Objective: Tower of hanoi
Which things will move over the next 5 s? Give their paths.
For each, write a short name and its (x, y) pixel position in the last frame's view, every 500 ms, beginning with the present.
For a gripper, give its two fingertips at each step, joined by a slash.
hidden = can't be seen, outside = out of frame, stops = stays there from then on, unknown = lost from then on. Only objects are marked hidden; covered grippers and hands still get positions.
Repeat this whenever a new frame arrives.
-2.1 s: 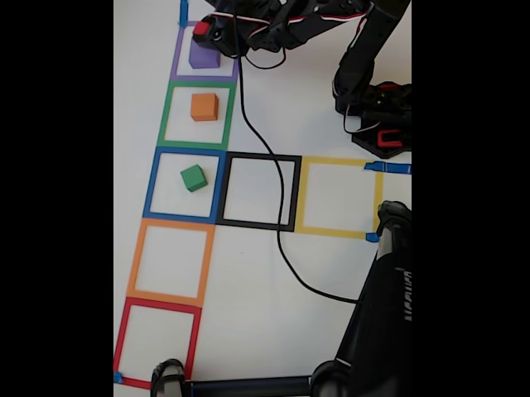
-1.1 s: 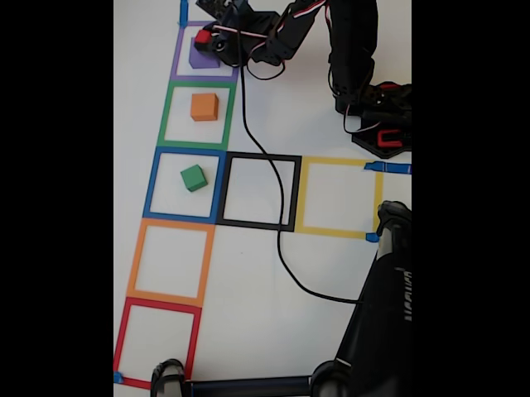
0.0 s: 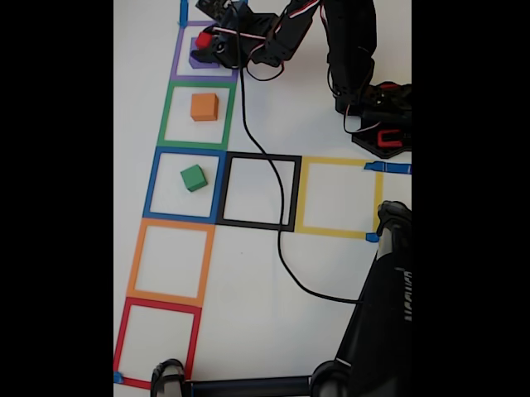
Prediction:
black robot gripper: (204, 31)/(191, 55) (191, 20)/(176, 50) (182, 12)/(173, 30) (204, 29)/(198, 48) (232, 46)/(233, 61) (228, 76)/(235, 106) (212, 110)/(224, 154) (202, 126)/(215, 171) (193, 132)/(208, 179) (190, 141)/(205, 187) (187, 150)/(202, 195)

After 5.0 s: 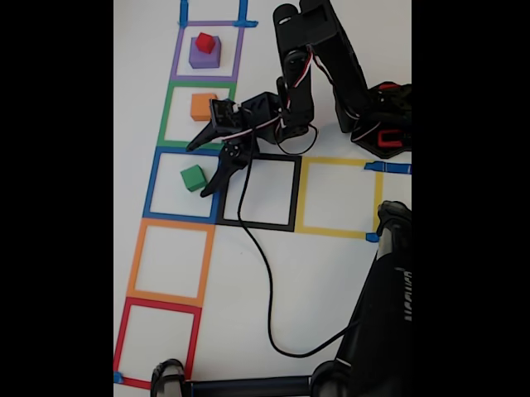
green cube: (194, 178) (194, 178) (194, 178) (194, 178) (193, 175) (193, 174) (181, 165) (163, 124) (177, 61) (199, 53) (200, 66)
black robot gripper: (187, 150)/(202, 195) (183, 158)/(199, 203) (181, 160)/(197, 204) (184, 165)/(197, 204) (184, 165)/(192, 192) (185, 165)/(191, 188) (174, 154)/(179, 179) (158, 113)/(161, 140) (175, 50)/(176, 82) (199, 43)/(196, 72) (200, 55)/(196, 82)

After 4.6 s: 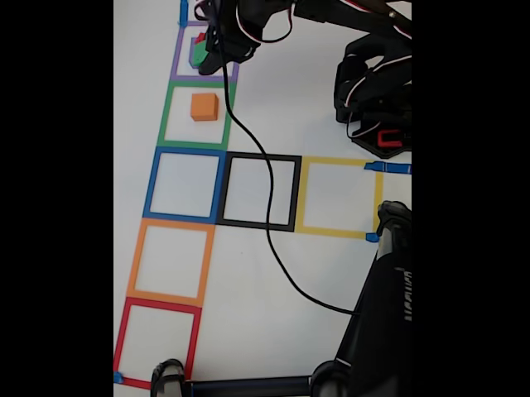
green cube: (204, 55) (200, 69) (195, 84) (197, 91) (202, 95) (203, 96) (203, 98) (200, 98) stops
black robot gripper: (204, 44)/(200, 72) (199, 58)/(195, 84) (194, 71)/(189, 97) (195, 79)/(190, 104) (198, 82)/(194, 107) (200, 84)/(196, 109) (201, 84)/(196, 110) (198, 84)/(193, 109) (198, 84)/(193, 116) (196, 82)/(192, 113) (196, 57)/(192, 72)

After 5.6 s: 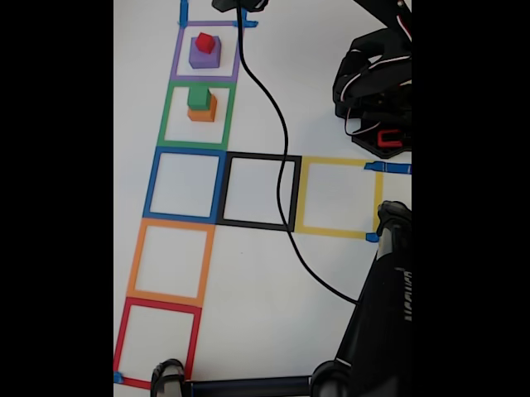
small red cube: (205, 43) (205, 43) (205, 43) (205, 43) (204, 43) (204, 42) (204, 41) (200, 36) (193, 31) (190, 46) (188, 60)
black robot gripper: (222, 0)/(214, 5) (224, 11)/(211, 38) (213, 18)/(195, 54) (212, 26)/(195, 58) (210, 32)/(195, 61) (207, 32)/(195, 56) (205, 31)/(195, 50) (200, 27)/(193, 44) (193, 23)/(188, 40) (190, 36)/(185, 55) (187, 50)/(183, 71)

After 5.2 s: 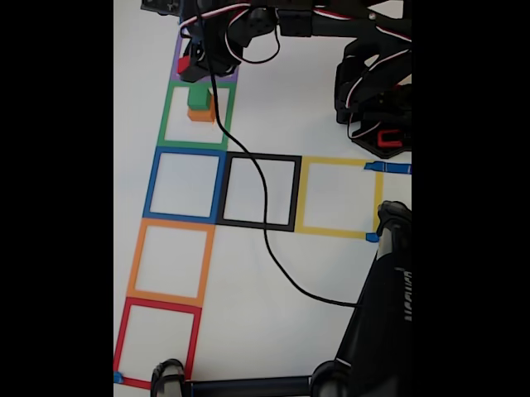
small red cube: (186, 67) (189, 81) (190, 80) (194, 85) (193, 87) stops
black robot gripper: (185, 56)/(181, 78) (187, 70)/(183, 90) (188, 69)/(183, 89) (192, 74)/(188, 94) (191, 76)/(187, 95) (192, 77)/(188, 97) (192, 78)/(188, 98) (188, 69)/(185, 87) (182, 54)/(179, 69) (178, 37)/(176, 50) outside

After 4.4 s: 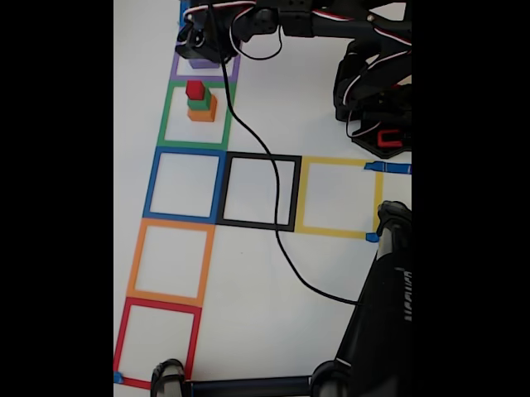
black robot gripper: (178, 37)/(176, 50) outside (243, 0)/(234, 6) (230, 0)/(215, 24) (221, 1)/(200, 42) (218, 8)/(193, 59) (216, 18)/(193, 70) (218, 24)/(196, 76) (217, 29)/(197, 80) (214, 34)/(195, 83) (210, 33)/(191, 79)

